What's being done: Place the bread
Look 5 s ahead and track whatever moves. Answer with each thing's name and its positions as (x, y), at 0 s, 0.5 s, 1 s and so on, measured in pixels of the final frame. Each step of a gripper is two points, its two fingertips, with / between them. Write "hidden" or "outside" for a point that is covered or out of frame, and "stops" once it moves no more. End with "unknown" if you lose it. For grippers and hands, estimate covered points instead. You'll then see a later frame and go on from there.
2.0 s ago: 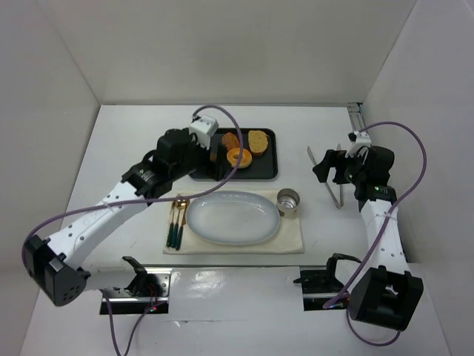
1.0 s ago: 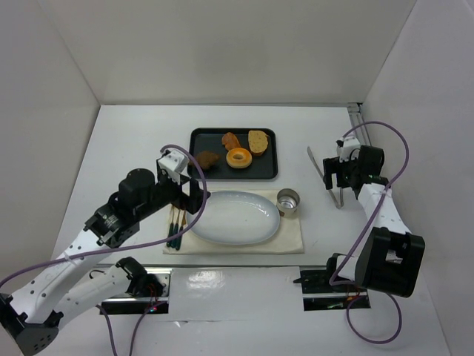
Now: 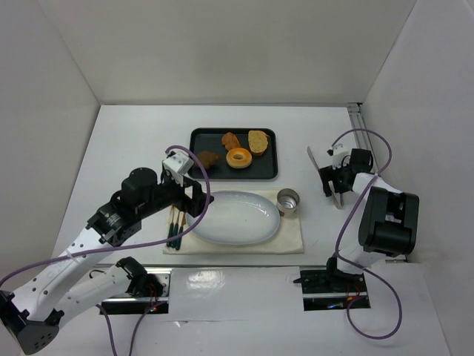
metal tongs: (330, 177) (330, 174) (331, 167) (321, 152) (302, 150) (268, 162) (268, 155) (267, 151) stops
right gripper: (327, 196)/(341, 192) (329, 191)/(341, 187) (334, 184)/(344, 181) (330, 174)/(340, 170) (315, 171)/(323, 164) (282, 175)/(286, 167) (279, 166)/(283, 158) (277, 161)/(281, 154) (278, 162)/(282, 154) (278, 158)/(280, 150) (276, 157)/(278, 150)

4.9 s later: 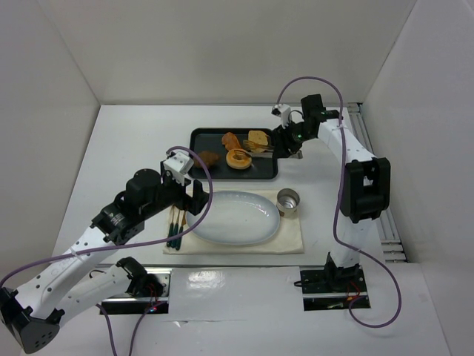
orange ring-shaped bagel: (238, 159) (238, 159) (238, 161) (238, 162) (239, 162) (239, 157) (234, 180) (230, 210) (232, 215) stops
metal tongs: (267, 151) (267, 151) (267, 155) (268, 157) (270, 157) (271, 151) (269, 169) (264, 196) (264, 200) (272, 190) (308, 169)
right gripper: (276, 157)/(278, 150) (276, 157)/(278, 150) (276, 160)/(279, 153) (277, 160)/(279, 154) (279, 161)/(281, 154) (280, 156)/(283, 149) (279, 175)/(282, 167) (275, 200)/(278, 191) (274, 204)/(276, 195) (281, 198)/(285, 188) (313, 180)/(320, 174)

